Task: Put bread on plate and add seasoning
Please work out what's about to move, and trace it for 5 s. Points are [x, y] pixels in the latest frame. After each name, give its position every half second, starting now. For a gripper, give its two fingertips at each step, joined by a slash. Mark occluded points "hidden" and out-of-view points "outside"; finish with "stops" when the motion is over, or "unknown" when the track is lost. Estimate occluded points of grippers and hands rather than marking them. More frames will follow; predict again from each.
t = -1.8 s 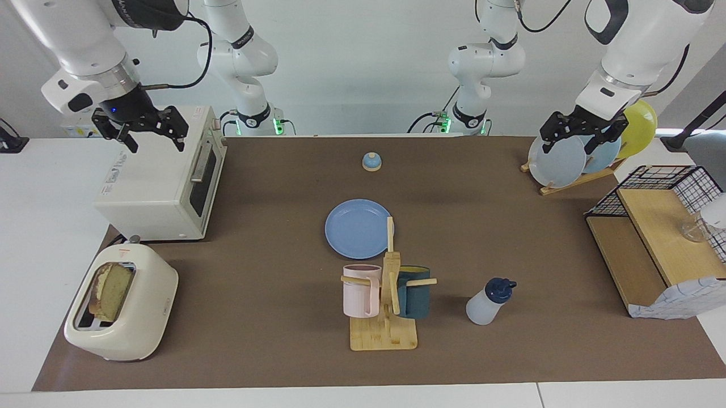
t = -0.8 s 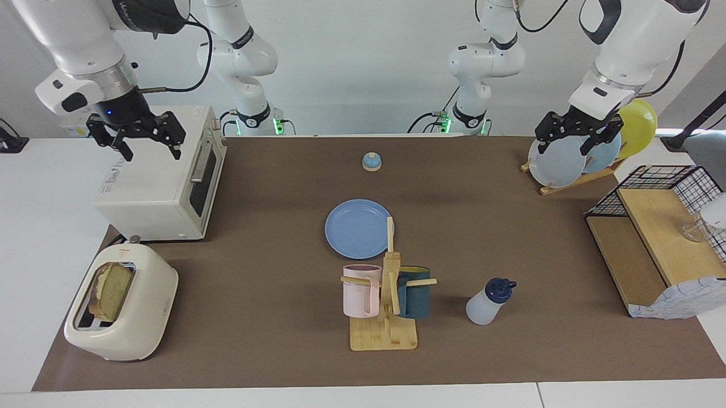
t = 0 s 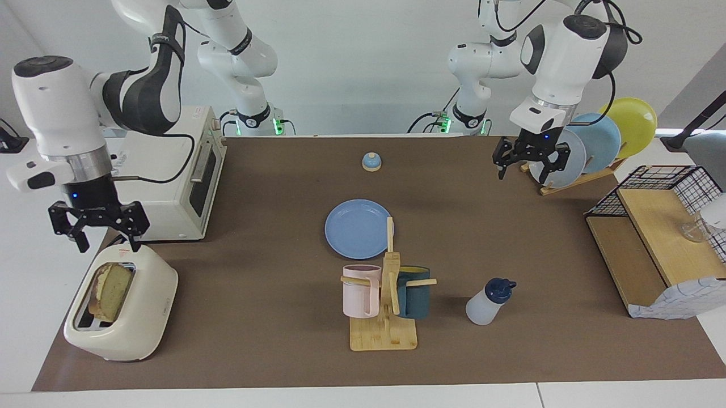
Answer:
slice of bread: [110, 292] [110, 292] [110, 292] [106, 292] [138, 270] [218, 231] [333, 207] [366, 212] [367, 217] [360, 217] [354, 218]
robot's left gripper: [503, 177]/[541, 181] [470, 200]/[504, 204] [461, 225]/[494, 230] [449, 238]/[481, 244] [448, 250]/[480, 255] [450, 271]/[483, 271] [462, 290]/[496, 289] [465, 301]/[500, 299] [469, 303]/[503, 300] stops
robot's right gripper: [87, 251]/[135, 251] [84, 275]/[130, 274] [87, 283]/[125, 281] [97, 286]/[105, 285] [84, 252]/[89, 251] [217, 214]/[221, 212] [328, 199]/[331, 198] [368, 201]/[371, 200] [363, 207]/[365, 206] [347, 209]/[349, 208] [334, 214]/[346, 211]

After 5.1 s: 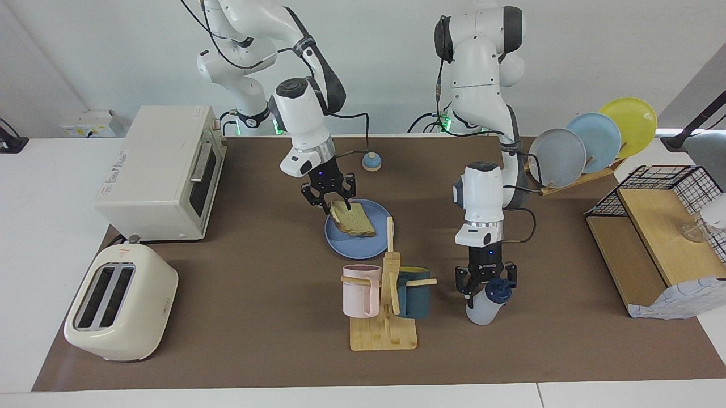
seasoning bottle with blue cap: [489, 301] [489, 306] [475, 260] [460, 212] [435, 174] [425, 162] stops
robot's left gripper: [472, 307]/[502, 304] [475, 311]/[496, 309] [475, 283]/[494, 288] [460, 211]/[474, 223] [433, 168]/[439, 182] [429, 161]/[432, 175] [427, 158]/[429, 172] stops
robot's right gripper: [330, 214]/[349, 210] [317, 210]/[350, 204] [303, 178]/[340, 171] [317, 155]/[351, 153] [347, 135]/[379, 139] [362, 133]/[392, 138] [391, 131]/[415, 135] [391, 134]/[412, 138] [390, 134]/[407, 138] [392, 135]/[407, 137] [397, 137]/[402, 138]

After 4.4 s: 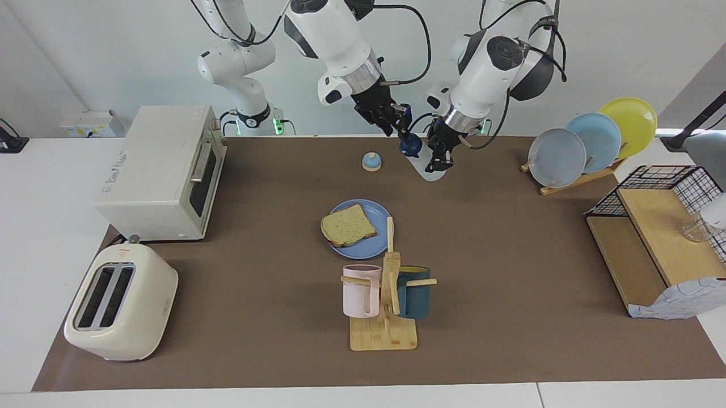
seasoning bottle with blue cap: [422, 159] [423, 159] [424, 159] [425, 160] [426, 161] [423, 159] [424, 159] [428, 164] [423, 170] [413, 178] [406, 187]
robot's left gripper: [427, 157]/[429, 171] [425, 156]/[428, 170] [425, 157]/[428, 170] [428, 158]/[432, 172] [429, 158]/[433, 172] [425, 156]/[428, 170] [425, 156]/[428, 170] [432, 161]/[438, 173] [430, 168]/[435, 180] [423, 174]/[426, 185] [421, 172]/[422, 183]
robot's right gripper: [392, 134]/[407, 137] [396, 137]/[402, 138] [398, 140]/[402, 141] [406, 149]/[410, 150] [409, 150]/[413, 151] [406, 158]/[409, 159] [372, 161]/[395, 164] [253, 174]/[287, 174] [197, 149]/[237, 150] [175, 151]/[215, 152] [167, 153]/[207, 154]

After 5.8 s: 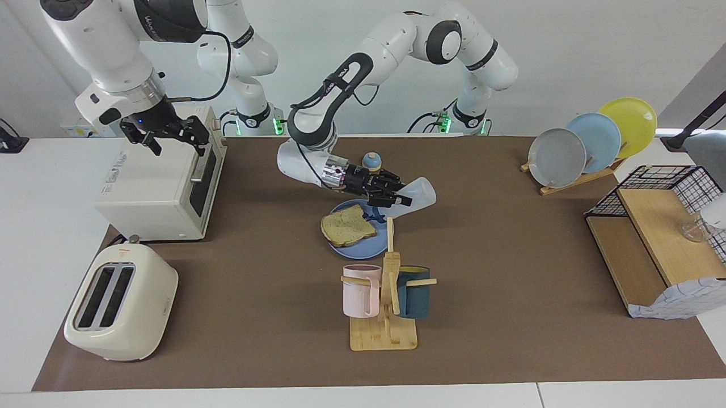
seasoning bottle with blue cap: [404, 199] [408, 210] [399, 207] [393, 204] [398, 208] [404, 209] [412, 200] [439, 198] [458, 224] [466, 248] [470, 268]
robot's left gripper: [414, 193]/[412, 203] [414, 203]/[409, 212] [416, 207]/[410, 217] [400, 195]/[393, 204] [427, 211]/[423, 222] [406, 201]/[401, 211] [419, 195]/[418, 204] [442, 190]/[452, 198] [456, 220]/[473, 227] [464, 253]/[483, 255] [463, 270]/[481, 272]
robot's right gripper: [160, 153]/[201, 154] [161, 153]/[201, 154] [159, 153]/[200, 154] [158, 153]/[198, 154] [159, 153]/[200, 154] [159, 153]/[199, 154] [172, 146]/[211, 145] [174, 145]/[213, 143] [174, 145]/[213, 143] [167, 149]/[207, 149] [161, 151]/[202, 152]

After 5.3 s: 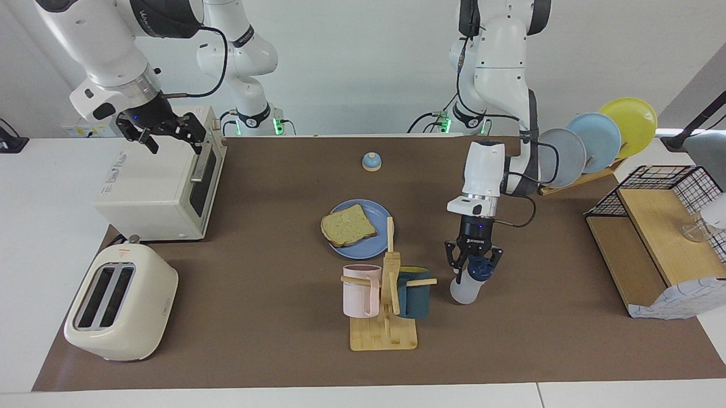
seasoning bottle with blue cap: [472, 280] [477, 286] [480, 291] stops
robot's left gripper: [460, 283]/[477, 285] [463, 288]/[481, 291] [470, 295]/[488, 297] [469, 292]/[501, 296] [467, 276]/[502, 280] [431, 244]/[464, 250] [426, 217]/[461, 220] [461, 176]/[500, 180] [534, 149]/[574, 155] [532, 148]/[573, 155] [541, 141]/[582, 146]

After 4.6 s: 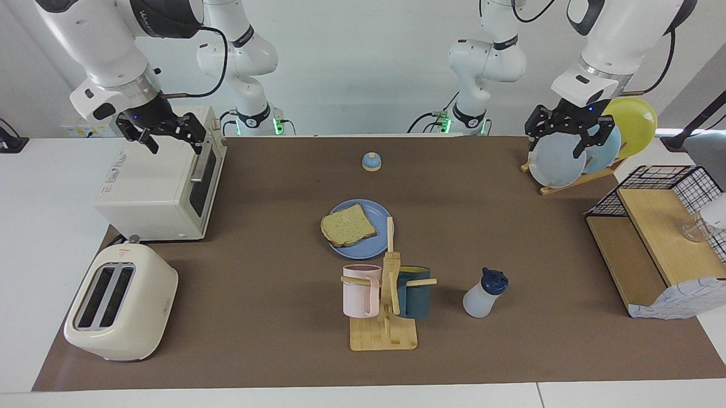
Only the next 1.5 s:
robot's left gripper: [534, 148]/[575, 154] [541, 140]/[581, 145] [547, 133]/[588, 137] [548, 138]/[586, 138]

